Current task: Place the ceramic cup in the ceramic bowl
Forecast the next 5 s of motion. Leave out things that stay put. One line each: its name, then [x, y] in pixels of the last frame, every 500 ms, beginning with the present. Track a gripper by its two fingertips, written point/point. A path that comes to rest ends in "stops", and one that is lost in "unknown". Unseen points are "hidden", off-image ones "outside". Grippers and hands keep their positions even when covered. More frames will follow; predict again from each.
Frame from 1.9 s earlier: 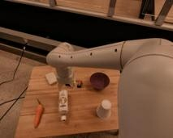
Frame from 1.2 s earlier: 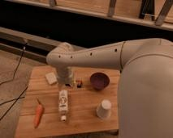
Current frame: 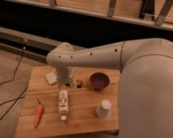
white cup: [104, 109] [104, 109] [104, 109] [104, 109] [104, 109] [104, 109] [104, 109] [104, 110] [108, 108] [103, 105] [99, 105]
robot's right gripper: [60, 91]/[77, 89] [60, 91]/[77, 89] [65, 90]/[81, 89] [75, 89]/[91, 90] [82, 97]/[99, 99] [88, 104]/[106, 107] [94, 107]/[112, 111] [94, 105]/[111, 109] [97, 104]/[113, 108] [97, 100]/[113, 104] [97, 103]/[114, 106]

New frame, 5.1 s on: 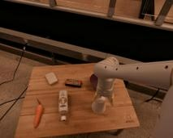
white cup: [99, 105] [98, 104] [98, 104] [98, 104] [98, 104] [98, 104] [98, 103] [97, 100] [97, 92] [99, 84] [100, 76]
robot's right gripper: [96, 103]/[113, 106] [95, 101]/[112, 104] [96, 98]/[113, 100] [93, 96]/[110, 99] [91, 99]/[107, 102] [90, 102]/[106, 105] [96, 103]/[101, 104] [98, 99]/[99, 99] [99, 90]/[100, 90] [101, 82]/[102, 82] [101, 73]/[102, 73]

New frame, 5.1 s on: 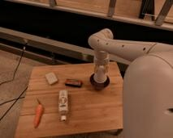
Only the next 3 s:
white cup: [100, 75] [101, 78] [99, 80] stops
robot's right gripper: [101, 73]/[102, 73] [102, 76]/[103, 76] [99, 78]/[104, 78] [94, 78]/[109, 79] [93, 78]/[111, 79] [93, 77]/[111, 78] [91, 75]/[110, 75]

